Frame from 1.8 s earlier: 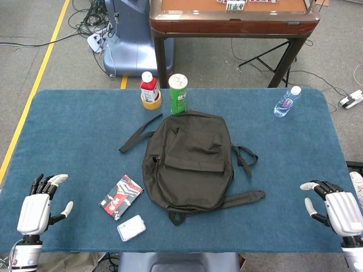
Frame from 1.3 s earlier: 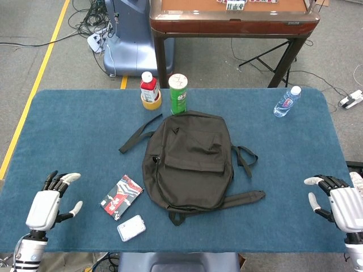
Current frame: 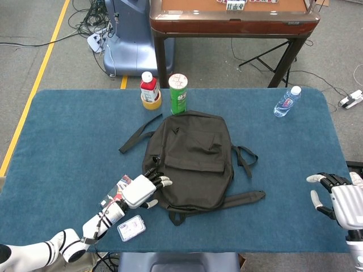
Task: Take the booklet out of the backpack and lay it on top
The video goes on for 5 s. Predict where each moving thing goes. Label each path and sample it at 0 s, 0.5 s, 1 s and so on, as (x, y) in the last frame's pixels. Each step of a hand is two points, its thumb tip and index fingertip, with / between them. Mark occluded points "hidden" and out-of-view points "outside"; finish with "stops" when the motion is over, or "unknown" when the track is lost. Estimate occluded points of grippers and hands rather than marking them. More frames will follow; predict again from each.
left robot hand: (157, 201)/(171, 183) (164, 198)/(177, 182) (169, 193)/(177, 182) (171, 178)/(177, 173) (168, 162)/(173, 156) (164, 152)/(167, 145) (162, 152)/(165, 146) (164, 154)/(167, 147) (163, 154)/(165, 147) stops
right robot hand: (313, 192)/(307, 179) (316, 192)/(311, 180) (319, 192)/(314, 180) (312, 195)/(306, 182) (275, 205)/(266, 195) (233, 209)/(224, 201) (209, 199)/(202, 191) (201, 192)/(196, 181) (197, 193)/(192, 177) (195, 190)/(189, 176) (193, 189)/(188, 172)

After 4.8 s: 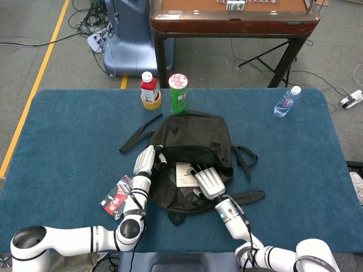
white and yellow booklet: (195, 169) (194, 168) (193, 162) (193, 159) (195, 161) (204, 182) (215, 178) (226, 167) (216, 170) (204, 168) (201, 168)
left robot hand: (161, 154)/(163, 147) (161, 155)/(163, 147) (158, 154)/(161, 147) (157, 153)/(160, 146) (156, 152)/(158, 146) (154, 154)/(157, 146) (153, 161)/(159, 155) (157, 180)/(166, 161) (149, 182)/(152, 149) (127, 176)/(125, 141) (100, 172)/(94, 137)
right robot hand: (193, 190)/(188, 173) (193, 187)/(187, 171) (192, 178)/(187, 165) (193, 171)/(188, 161) (195, 166)/(192, 159) (205, 176)/(200, 166) (225, 173)/(218, 154) (235, 160)/(232, 139) (223, 159)/(218, 140) (207, 151)/(201, 125) (230, 148)/(224, 127)

